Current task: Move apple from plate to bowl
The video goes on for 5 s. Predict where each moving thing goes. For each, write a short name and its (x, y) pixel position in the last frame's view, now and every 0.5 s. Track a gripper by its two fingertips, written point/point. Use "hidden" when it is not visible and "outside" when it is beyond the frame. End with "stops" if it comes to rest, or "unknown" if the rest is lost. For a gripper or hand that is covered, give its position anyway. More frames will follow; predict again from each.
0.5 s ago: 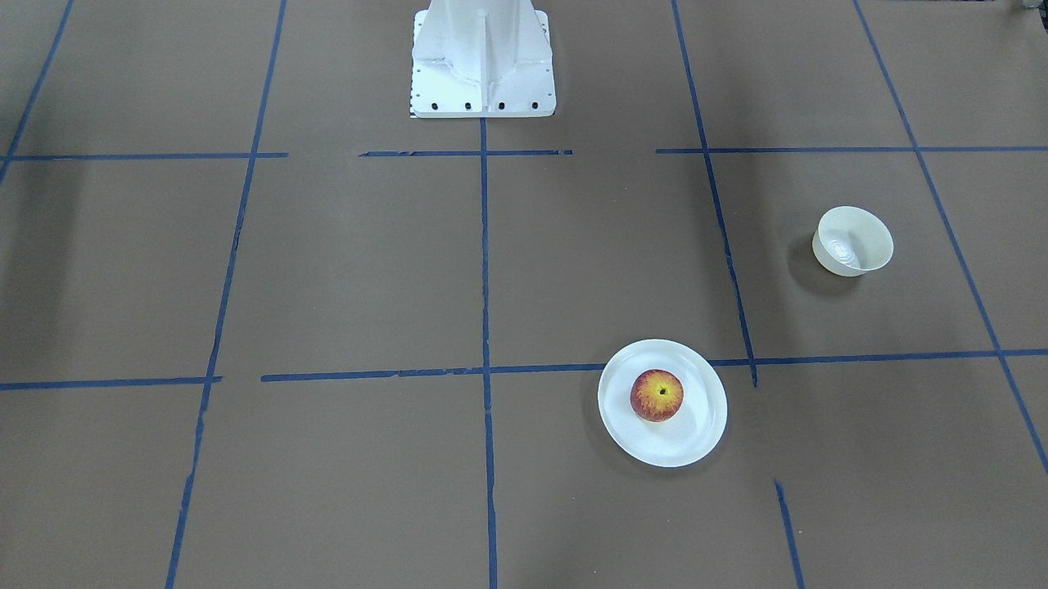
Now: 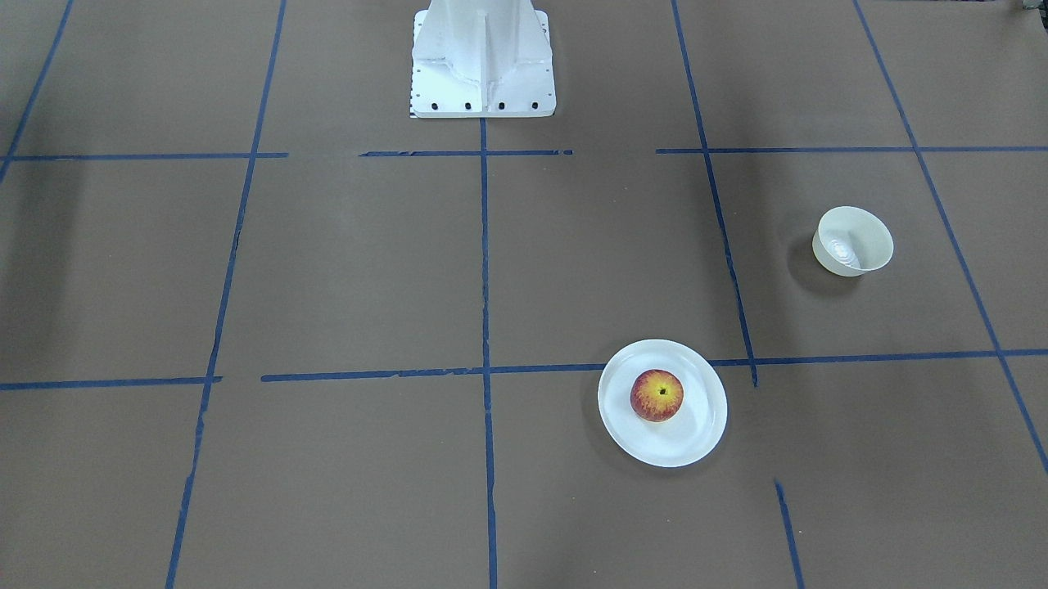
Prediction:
red-yellow apple: (657, 394) (657, 394) (657, 394) (657, 394) (657, 394) (657, 394) (657, 394) (657, 394) (672, 381) (710, 347) (748, 313)
robot's left gripper: outside outside outside/(1029, 205) (894, 258)/(839, 263) (770, 307)/(716, 322) (717, 371)/(664, 394) (701, 397)/(648, 422) (687, 397)/(635, 420) (672, 397)/(632, 414) (701, 375)/(659, 390) (803, 282)/(760, 288)

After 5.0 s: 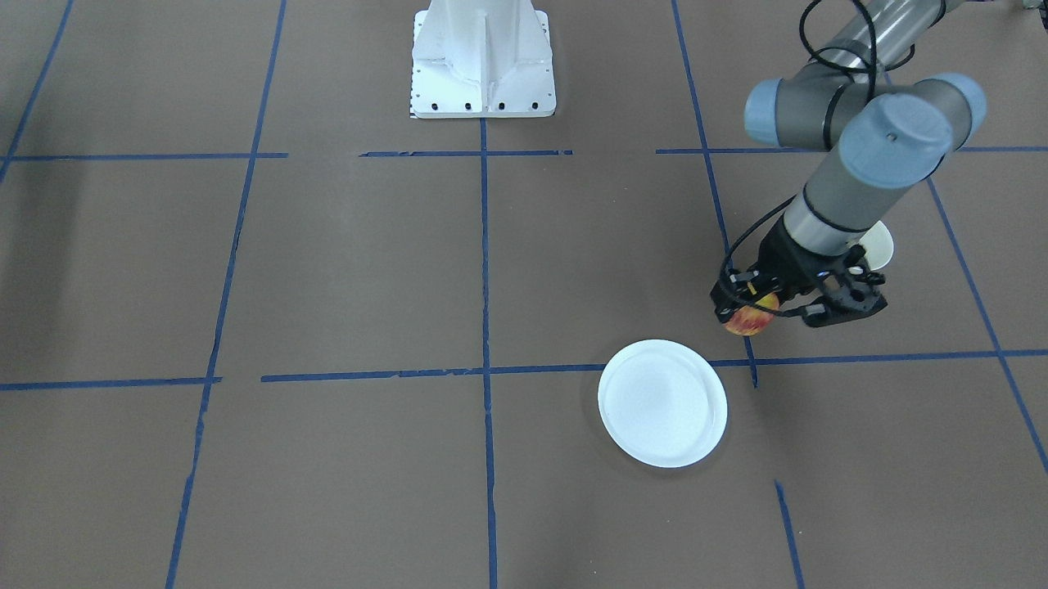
red-yellow apple: (750, 311) (787, 281) (825, 252) (861, 223) (856, 227) (852, 231) stops
robot's left gripper: (807, 278)/(764, 284) (869, 235)/(829, 240) (882, 228)/(843, 234) (877, 231)/(839, 238) (872, 230)/(834, 238) (876, 229)/(828, 237) (871, 209)/(821, 215) (966, 168)/(910, 167) outside/(1025, 131) outside outside

